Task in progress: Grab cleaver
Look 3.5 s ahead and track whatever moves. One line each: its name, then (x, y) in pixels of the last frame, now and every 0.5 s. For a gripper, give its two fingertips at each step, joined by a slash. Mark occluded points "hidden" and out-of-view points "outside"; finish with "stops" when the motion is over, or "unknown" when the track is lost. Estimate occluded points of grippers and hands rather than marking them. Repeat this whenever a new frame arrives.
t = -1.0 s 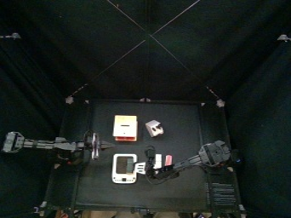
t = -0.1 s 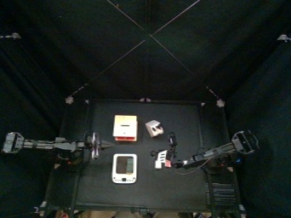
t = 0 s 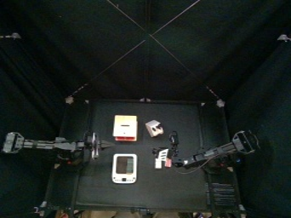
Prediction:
robot's right gripper: (151, 149)/(157, 149) (154, 146)/(161, 144) (158, 136)/(166, 134) (154, 135)/(162, 132) (150, 132)/(158, 128) stops

